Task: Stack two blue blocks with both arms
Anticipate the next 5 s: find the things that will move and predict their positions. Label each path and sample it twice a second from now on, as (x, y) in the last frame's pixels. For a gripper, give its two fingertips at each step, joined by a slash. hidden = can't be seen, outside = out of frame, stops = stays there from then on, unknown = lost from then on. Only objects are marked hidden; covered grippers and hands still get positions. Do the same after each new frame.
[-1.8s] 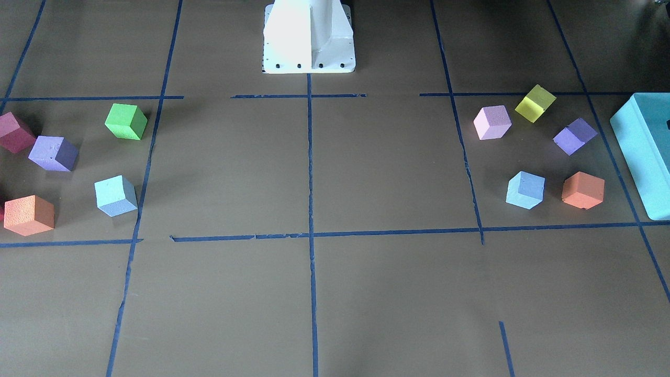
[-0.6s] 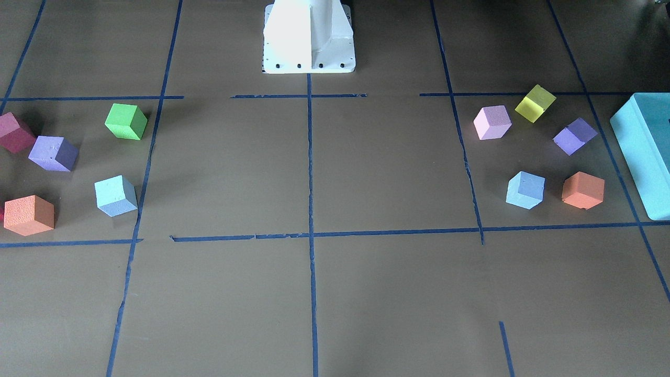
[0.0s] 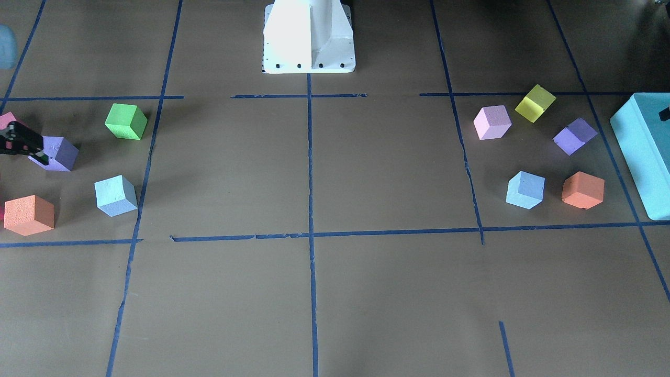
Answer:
light blue block: (115, 196) (115, 196) (115, 196) (123, 197) (138, 199) (178, 196) (282, 182) (297, 182) (306, 181) stops
robot's right gripper: (43, 162)/outside (106, 173)/(64, 184) (125, 177)/(85, 188) (132, 185)/(95, 196) (136, 193)/(113, 200) (209, 190)/(187, 195) (300, 180)/(278, 180) (315, 181)/(294, 180) (318, 180)/(296, 180) (319, 181)/(298, 180) (328, 178)/(293, 178)

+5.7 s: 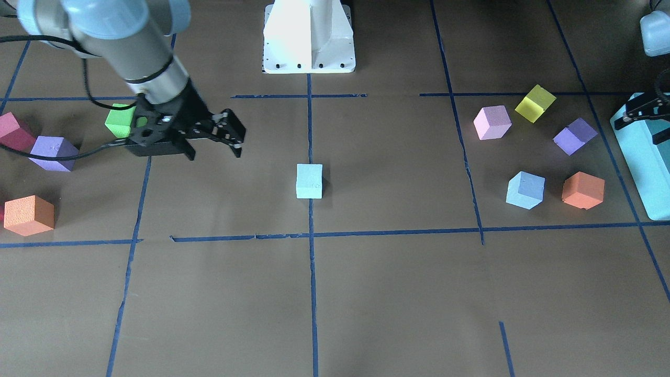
light blue block: (526, 190) (526, 190) (526, 190) (524, 190) (523, 192) (521, 193) (433, 178) (367, 168) hidden hidden hidden
robot's left gripper: (658, 144)/(621, 130) (579, 177)/(542, 159) (559, 192)/(523, 177) (553, 193)/(517, 181) (546, 200)/(511, 188) (534, 204)/(511, 196) (462, 191)/(440, 188) (361, 176)/(339, 175) (337, 178)/(315, 178) (323, 177)/(301, 177) (317, 180)/(294, 181)
robot's right gripper: (238, 154)/(195, 157) (158, 162)/(114, 167) (150, 165)/(106, 169) (150, 165)/(107, 169) (151, 168)/(107, 171) (152, 169)/(109, 172) (150, 170)/(106, 174) (117, 158)/(72, 160) (106, 143)/(61, 146) stops

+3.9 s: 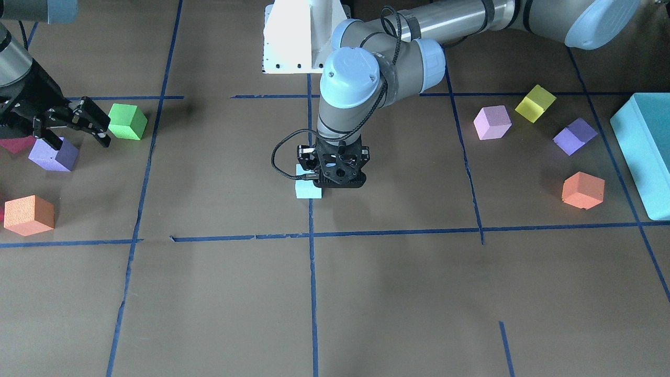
robot's left gripper: (340, 179)/(317, 179) (325, 176)/(303, 177) (317, 180)/(295, 181) (318, 182)/(296, 182) (318, 181)/(296, 182) (317, 180)/(295, 181) (318, 180)/(296, 181) (319, 181)/(297, 181) (329, 180)/(294, 181) (329, 168)/(289, 168) (373, 138)/(329, 134)

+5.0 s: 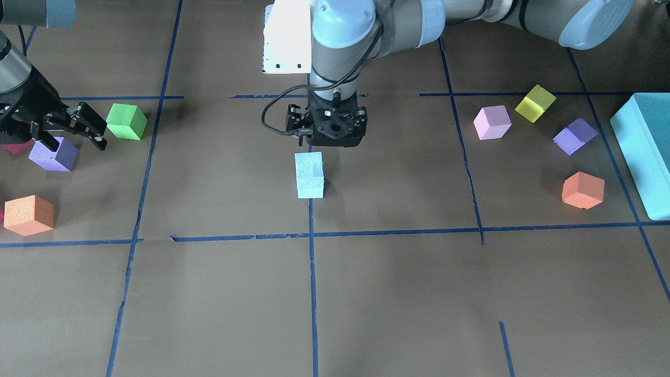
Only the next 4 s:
robot's left gripper: (380, 136)/(336, 133) (516, 130)/(472, 119) (666, 127)/(620, 113) outside outside outside outside outside outside
robot's right gripper: (100, 147)/(56, 148) (33, 143)/outside outside outside outside outside outside outside outside

